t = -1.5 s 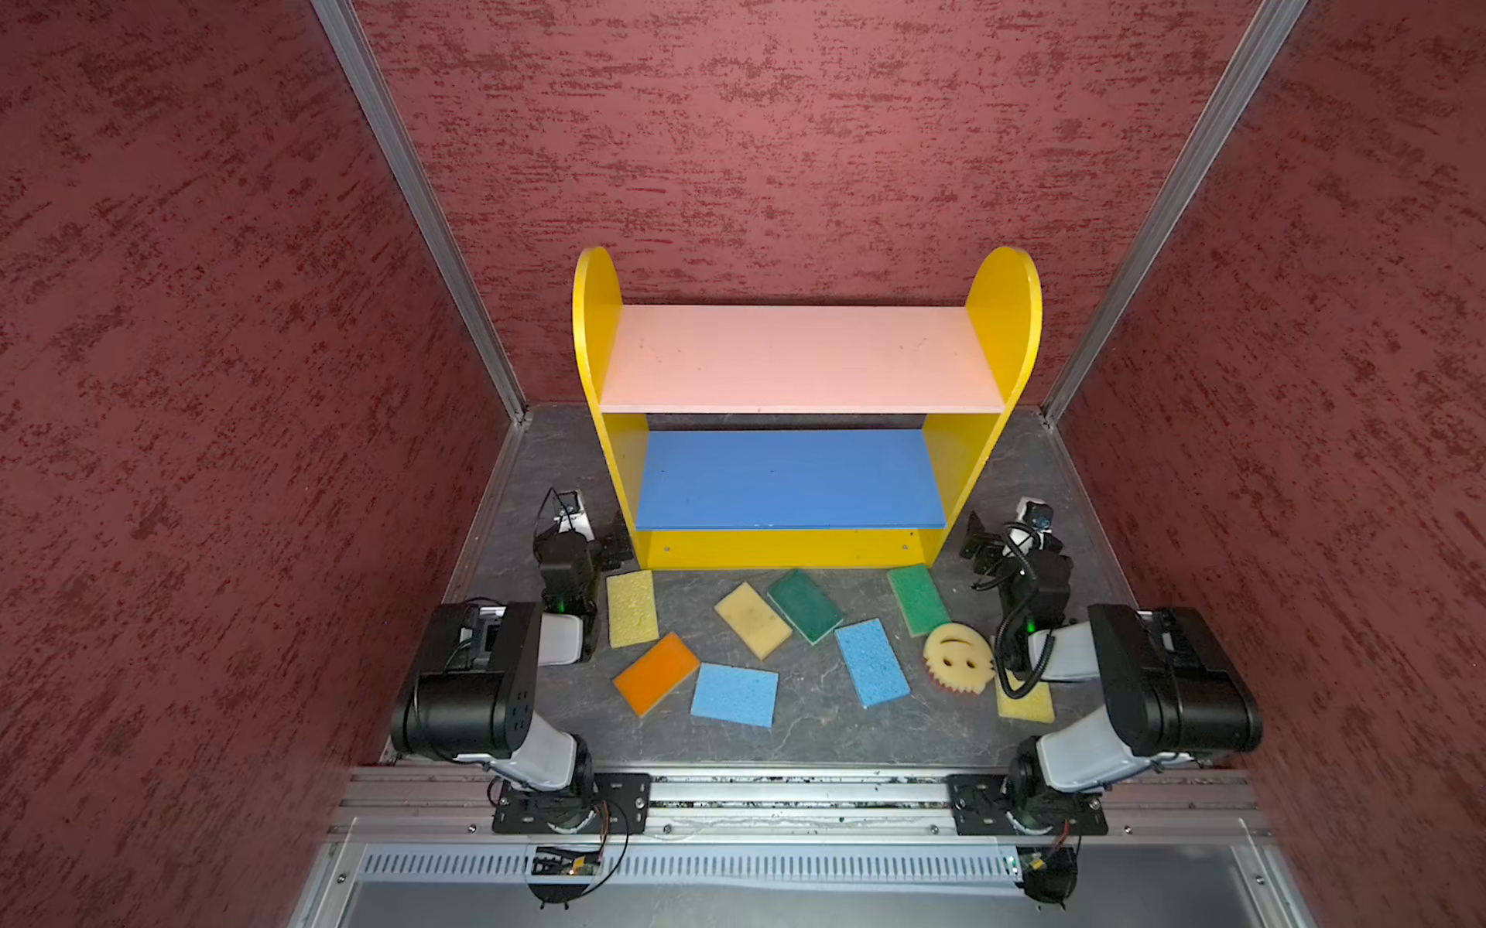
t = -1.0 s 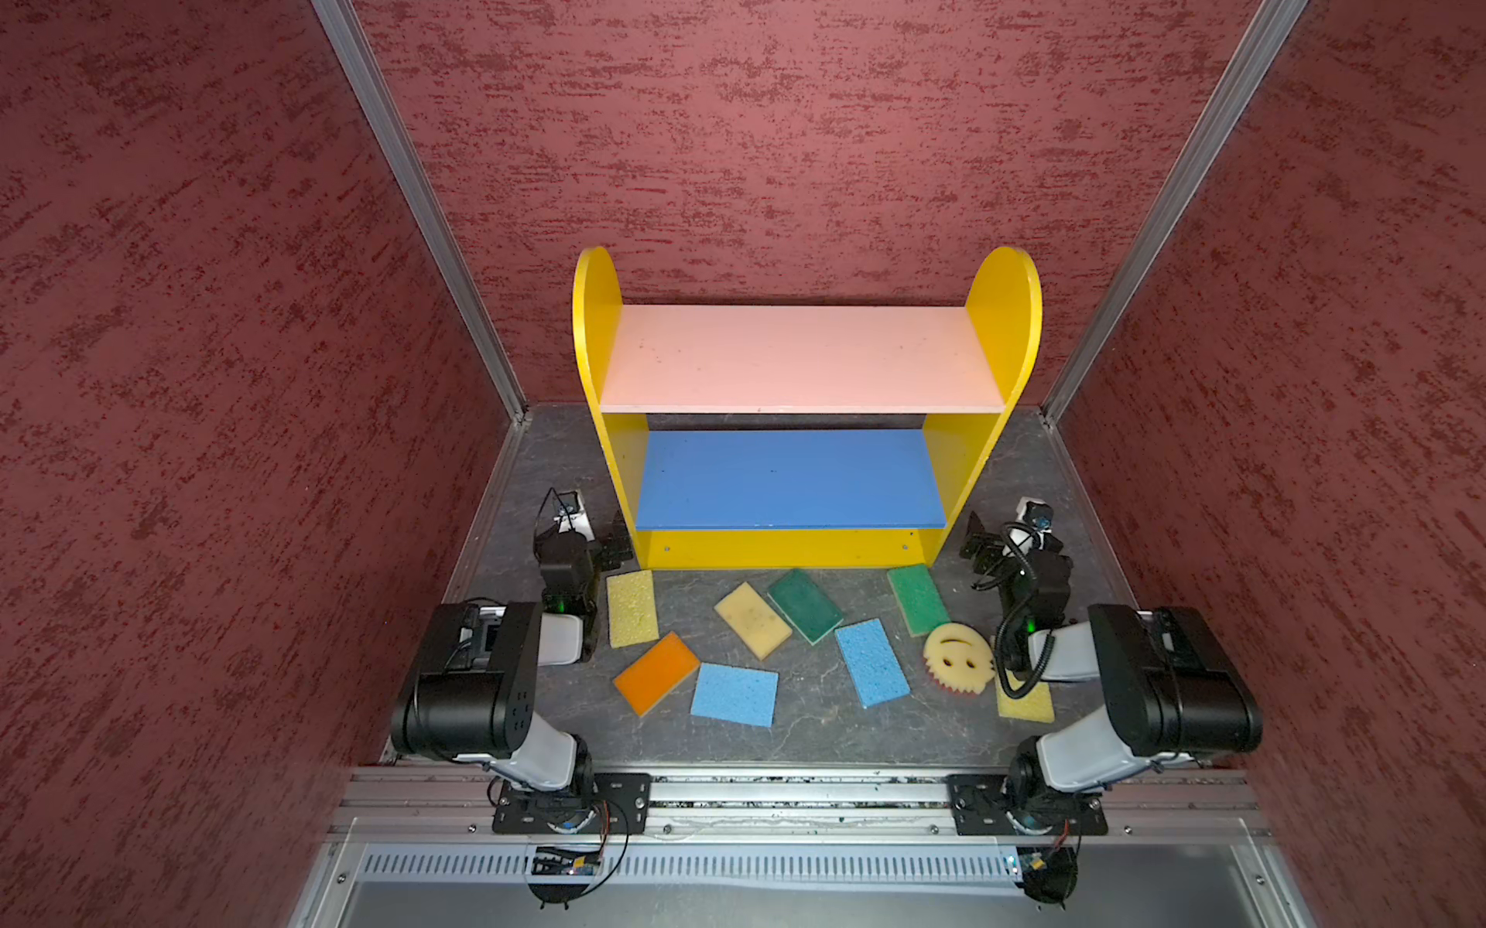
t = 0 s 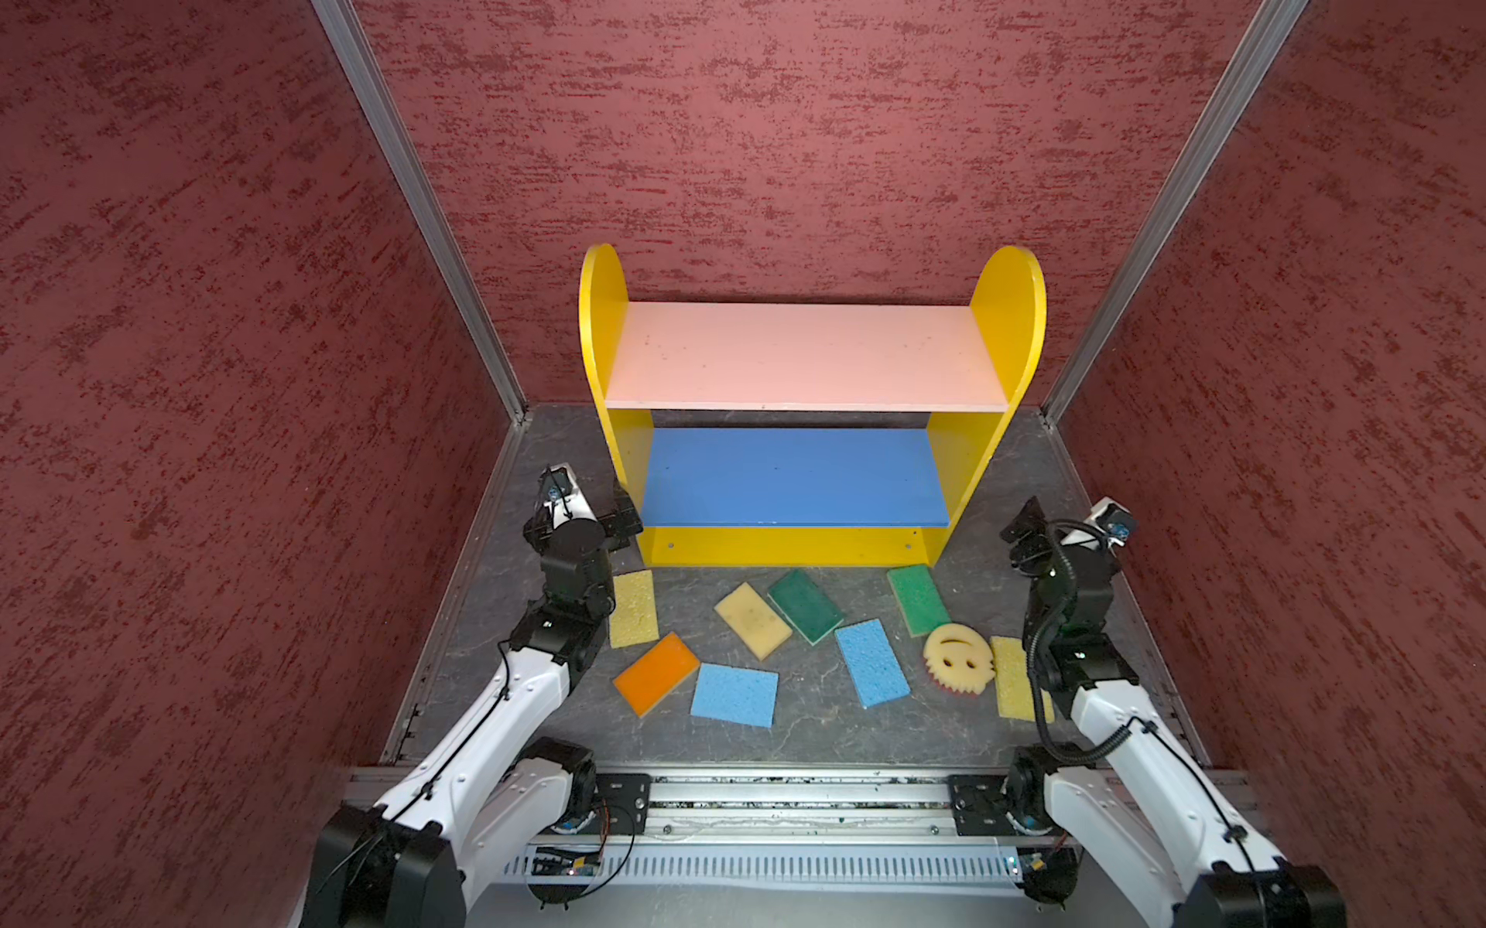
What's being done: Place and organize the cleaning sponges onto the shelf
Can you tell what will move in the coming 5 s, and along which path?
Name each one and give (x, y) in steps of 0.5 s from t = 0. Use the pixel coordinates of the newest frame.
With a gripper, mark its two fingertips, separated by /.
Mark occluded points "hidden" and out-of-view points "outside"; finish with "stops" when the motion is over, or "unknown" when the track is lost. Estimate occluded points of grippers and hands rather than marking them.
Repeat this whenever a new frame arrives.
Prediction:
yellow shelf with pink and blue boards: (806, 422) (806, 422) (806, 422) (806, 422) (805, 413) (803, 394) stops
robot's left gripper: (552, 501)/(615, 481) (571, 505)/(583, 499) (617, 543)/(618, 542) (626, 537)/(627, 536) (630, 513)/(631, 512) (635, 486)/(636, 485) (639, 477)/(640, 476) (640, 476)/(641, 476) (644, 477)/(646, 476) (635, 533)/(638, 530) (628, 595)/(652, 571)
robot's right gripper: (1030, 500)/(1085, 534) (1010, 538)/(1010, 538) (967, 544)/(967, 544) (953, 527)/(953, 527) (952, 508)/(952, 508) (946, 490)/(946, 490) (945, 478)/(945, 478) (946, 476)/(946, 476) (954, 482)/(954, 482) (954, 513)/(954, 513) (868, 559)/(868, 559)

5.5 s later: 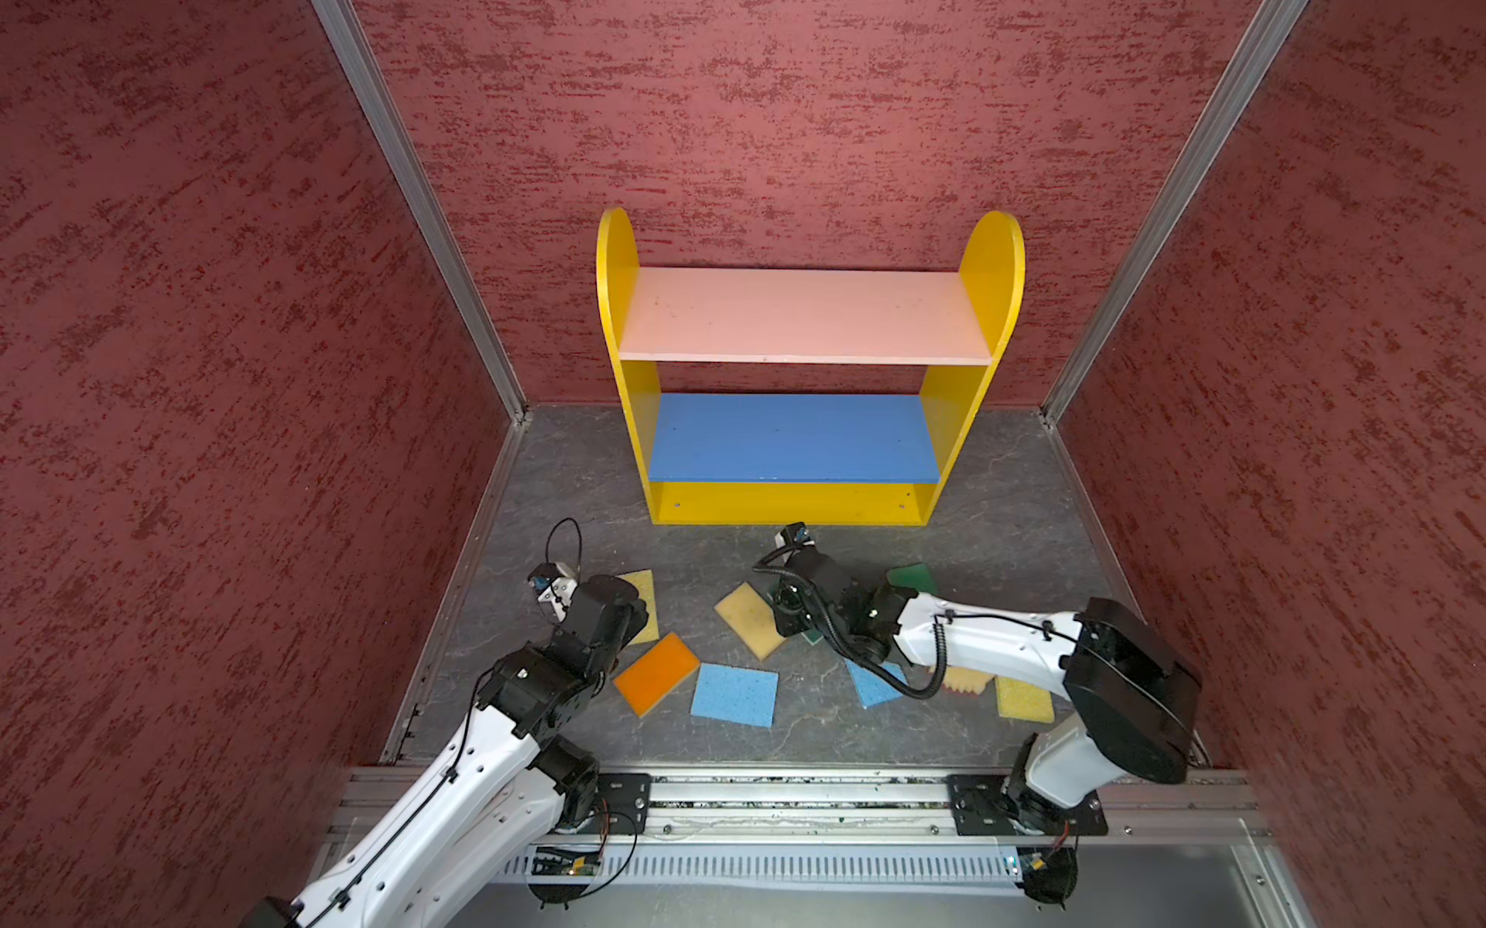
yellow and orange two-sided sponge: (752, 619) (752, 619) (752, 619) (752, 619) (752, 619) (752, 619) (751, 619) (744, 619) (734, 617) (726, 615) (721, 615)
robot's left gripper: (607, 615)/(630, 593) (583, 640)/(605, 611) (624, 616)/(650, 588) (651, 581)/(679, 556) (681, 582)/(704, 565) (621, 561)/(643, 536) (607, 583)/(629, 554) (615, 583)/(638, 553) (616, 577)/(639, 548) (612, 569)/(635, 539) (609, 569)/(632, 538)
robot's right gripper: (777, 594)/(778, 594) (737, 583)/(745, 580) (743, 602)/(768, 592) (794, 597)/(821, 590) (762, 606)/(787, 593) (730, 642)/(757, 618) (733, 639)/(752, 622) (734, 628)/(738, 625) (720, 626)/(736, 613) (706, 619)/(729, 597) (715, 624)/(729, 610)

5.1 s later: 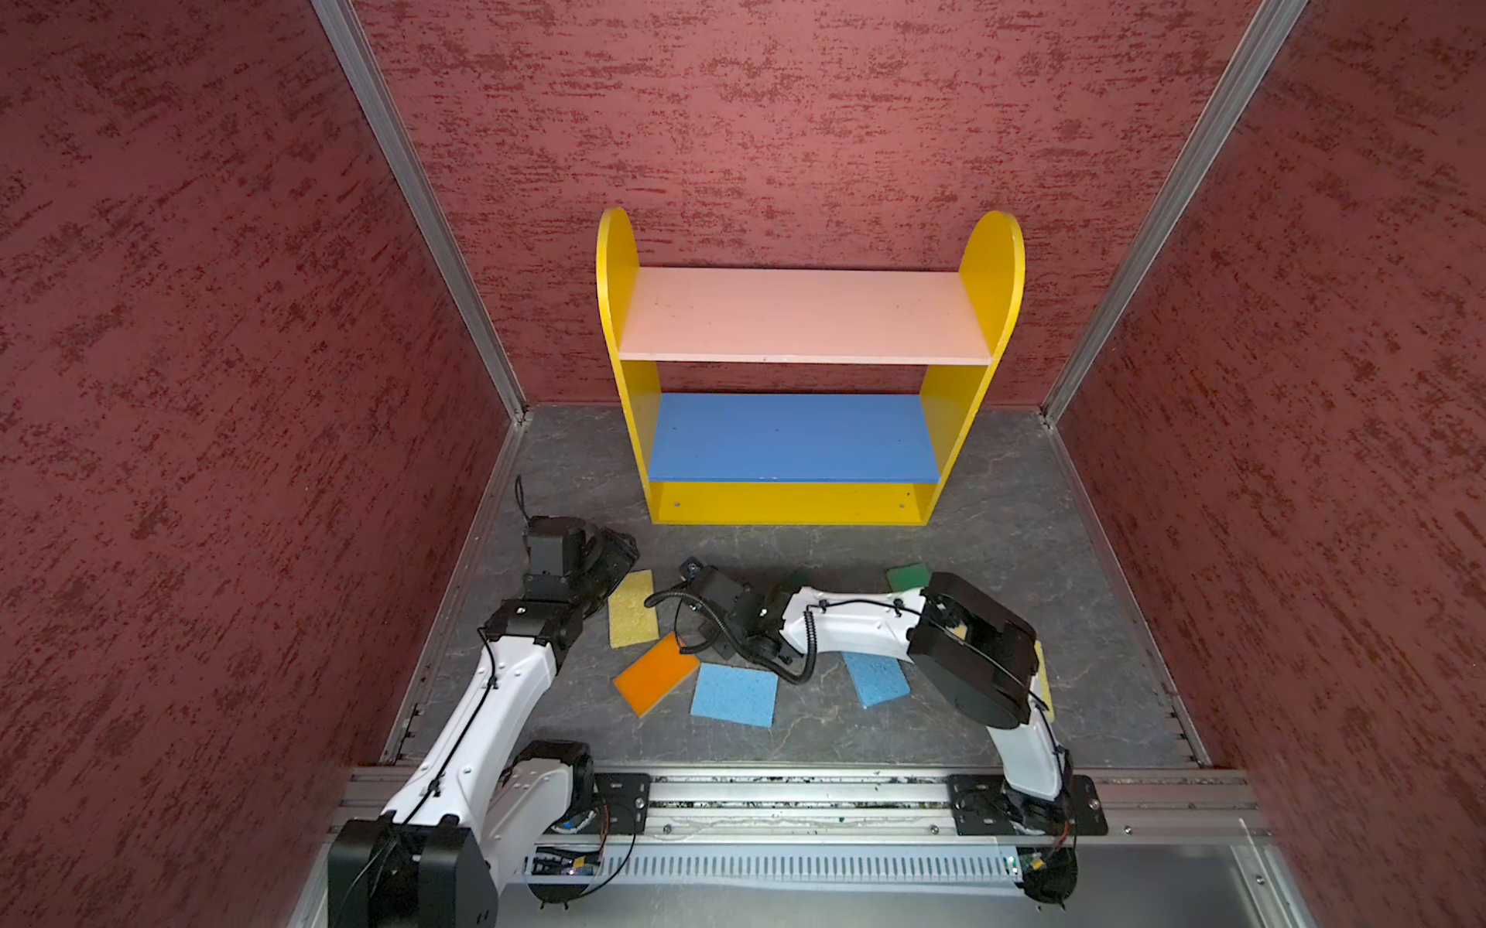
yellow and orange two-sided sponge: (720, 615) (715, 610) (727, 554) (731, 524) (725, 509) (721, 493) (716, 490) (712, 490) (702, 490) stops
robot's left gripper: (609, 569)/(632, 538) (611, 569)/(633, 538) (632, 550)/(655, 521) (671, 518)/(683, 496) (722, 497)/(727, 486) (725, 470)/(725, 469) (725, 476)/(726, 474) (724, 475)/(724, 474) (715, 477)/(719, 465) (693, 482)/(696, 468) (702, 478)/(703, 473)
robot's right gripper: (717, 619)/(725, 612) (718, 610)/(718, 609) (720, 544)/(720, 544) (726, 511)/(726, 511) (723, 482)/(723, 483) (729, 471)/(731, 475) (734, 486)/(740, 487) (722, 497)/(726, 498) (717, 499)/(718, 500) stops

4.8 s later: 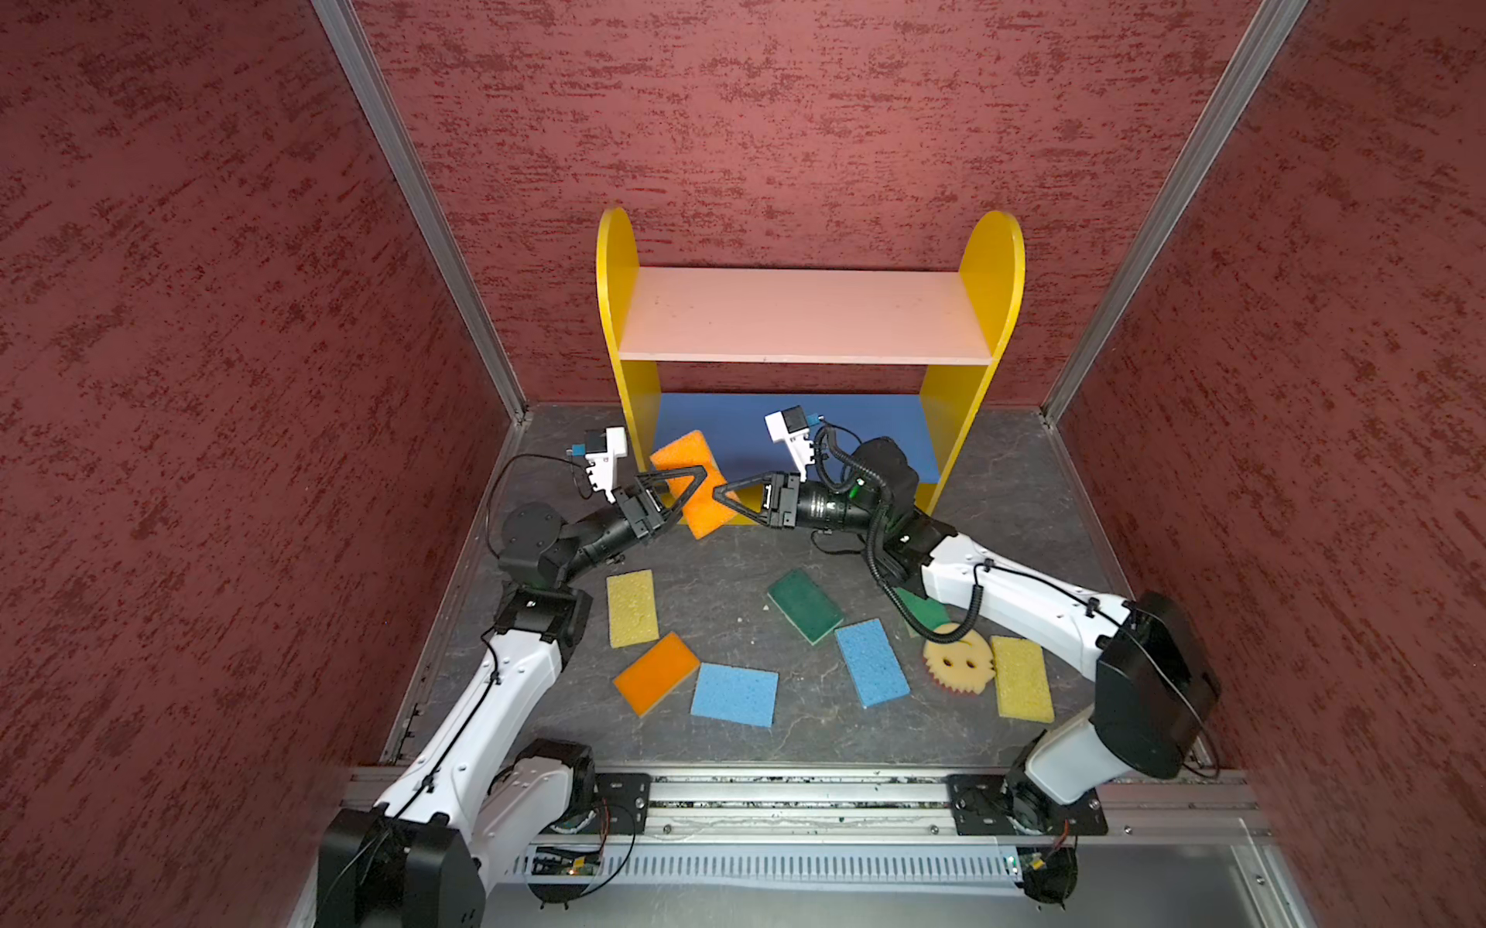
yellow and orange two-sided sponge: (694, 485) (694, 483) (715, 499) (710, 545) (705, 528) (704, 522) (706, 520) (706, 520) (706, 520) (706, 516) (710, 504)
robot's left gripper: (701, 482)/(702, 471) (702, 477)/(703, 472) (646, 485)/(653, 469) (631, 534)/(652, 514) (650, 568)/(675, 555) (653, 590)/(682, 580) (654, 606)/(683, 591) (665, 595)/(666, 594) (660, 591)/(661, 590) (660, 601)/(661, 600) (664, 607)/(665, 606)
robot's right gripper: (715, 491)/(715, 491) (716, 490)/(717, 490) (732, 506)/(732, 507) (724, 549)/(724, 550) (714, 537)/(715, 537) (713, 522)/(715, 523) (723, 512)/(739, 523) (733, 533)/(736, 534) (703, 565)/(703, 565) (702, 551)/(702, 551) (704, 533)/(704, 533)

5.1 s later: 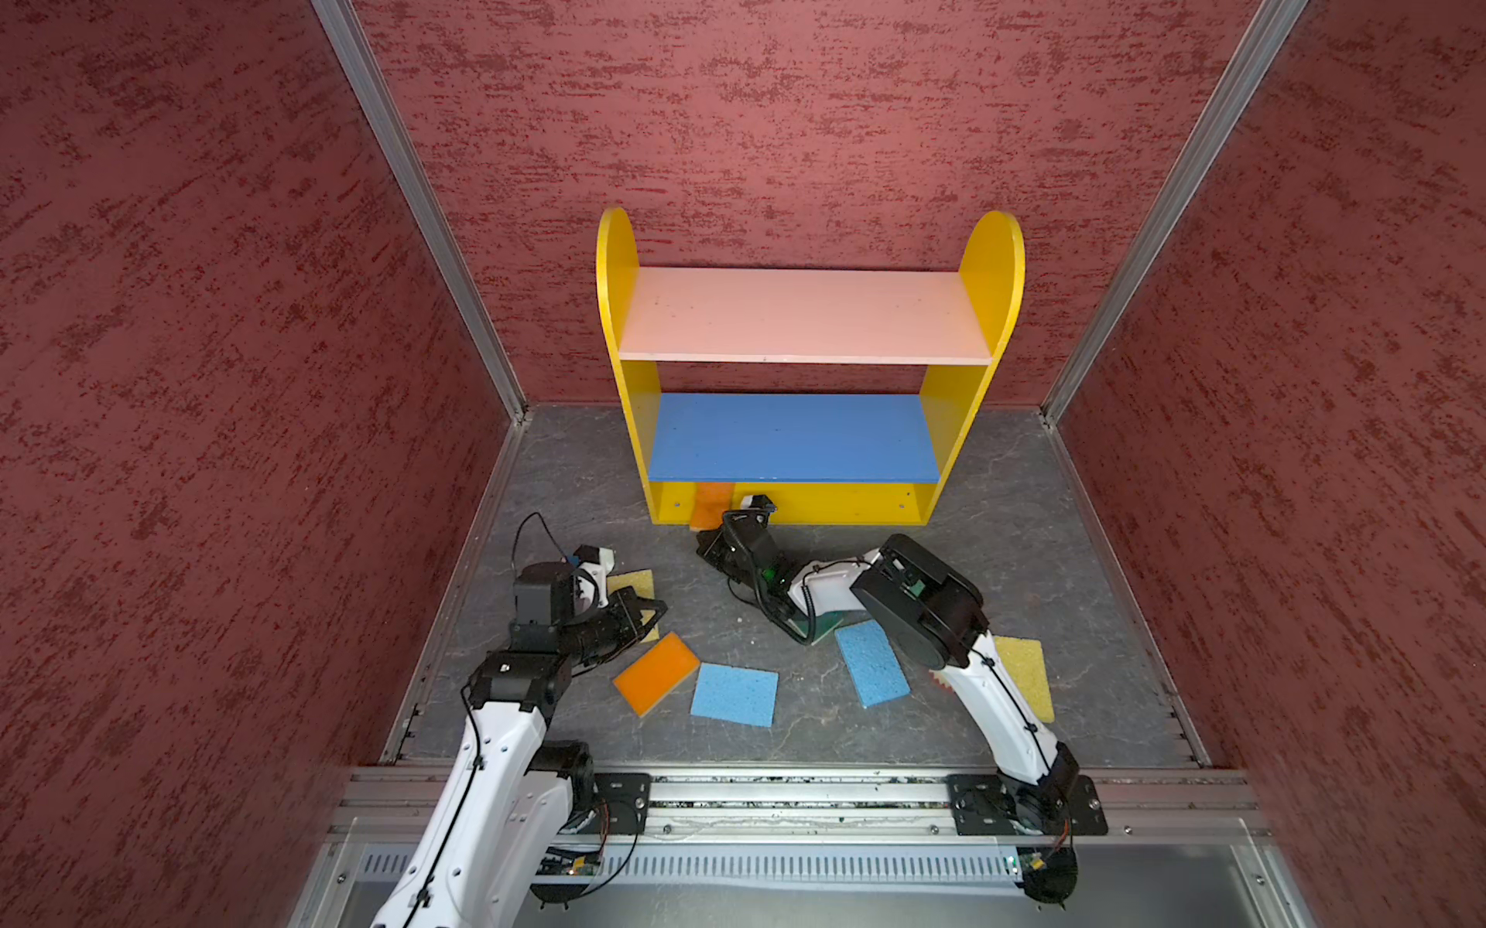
robot's left gripper: (665, 607)/(665, 606) (665, 608)/(666, 607) (666, 611)/(667, 610) (668, 618)/(669, 617) (669, 618)/(670, 617) (669, 618)/(670, 617) (669, 613)/(670, 613) (650, 585)/(655, 581) (616, 593)/(649, 567) (650, 596)/(674, 578) (687, 606)/(713, 589)
robot's right gripper: (705, 531)/(705, 531) (714, 530)/(714, 530) (722, 525)/(722, 525) (722, 517)/(722, 517) (721, 515)/(721, 515) (720, 513)/(720, 513) (721, 523)/(721, 523) (737, 554)/(738, 554) (758, 583)/(784, 583) (816, 610)/(856, 601) (804, 617)/(831, 613)

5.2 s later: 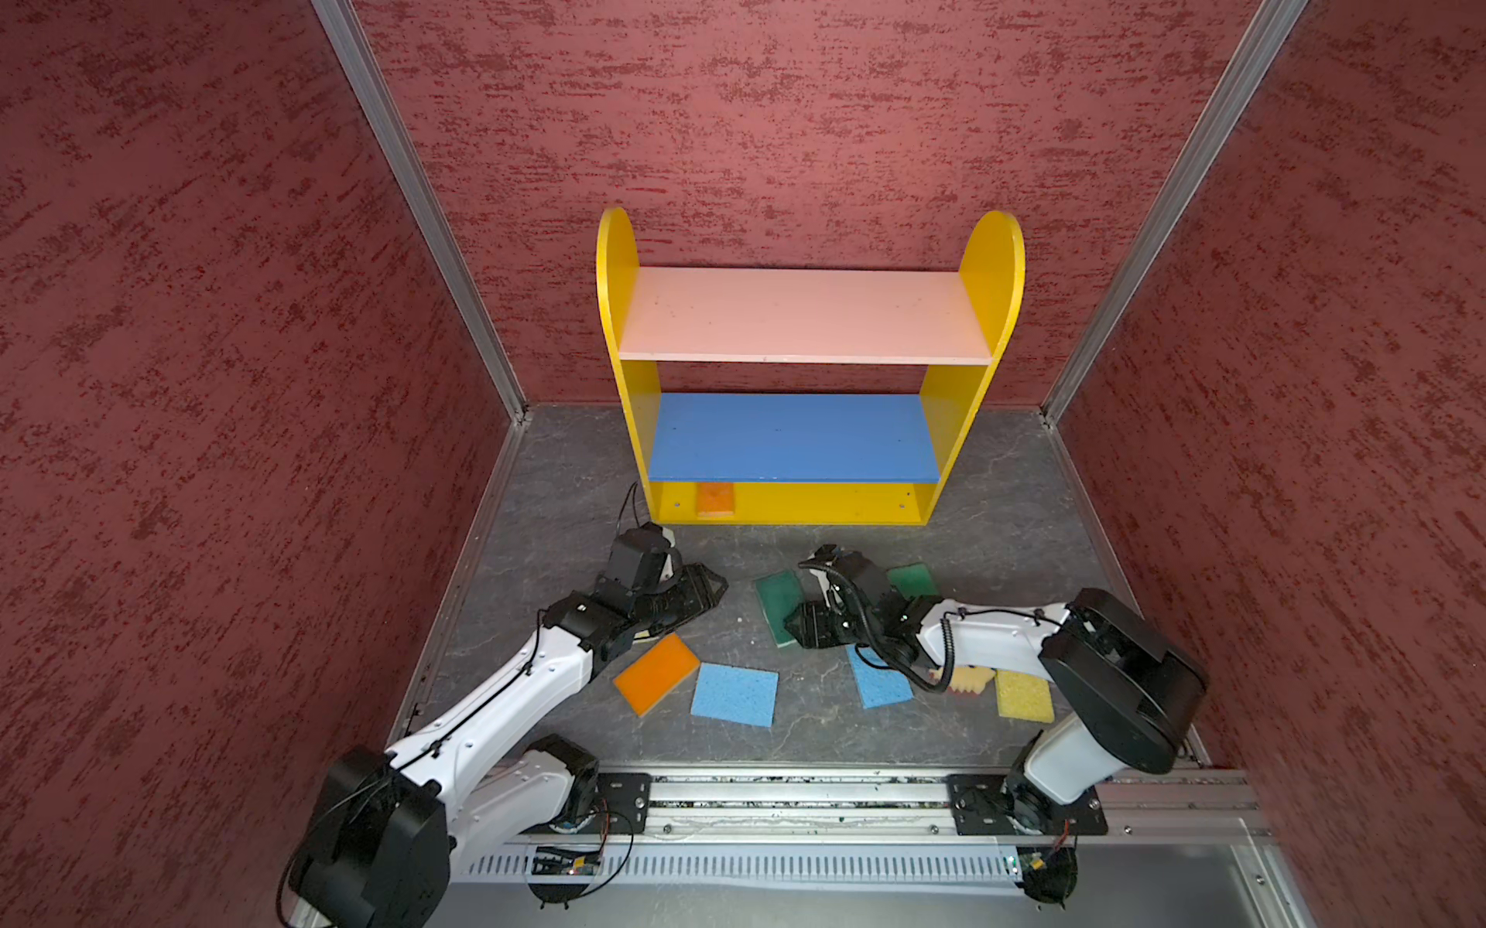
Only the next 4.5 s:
dark green sponge: (785, 608) (769, 607) (761, 599) (768, 577) (789, 536) (780, 515) stops
robot's left gripper: (699, 600)/(726, 584) (714, 585)/(741, 570) (710, 611)/(734, 598) (707, 606)/(734, 590) (706, 601)/(733, 585) (660, 591)/(687, 572) (659, 602)/(684, 583) stops
robot's right gripper: (784, 626)/(810, 622) (771, 628)/(795, 629) (771, 611)/(771, 611) (785, 588)/(785, 588) (805, 548)/(805, 548) (796, 527)/(796, 527) (798, 528)/(813, 527) (804, 544)/(804, 544) (788, 565)/(788, 565) (775, 551)/(775, 551)

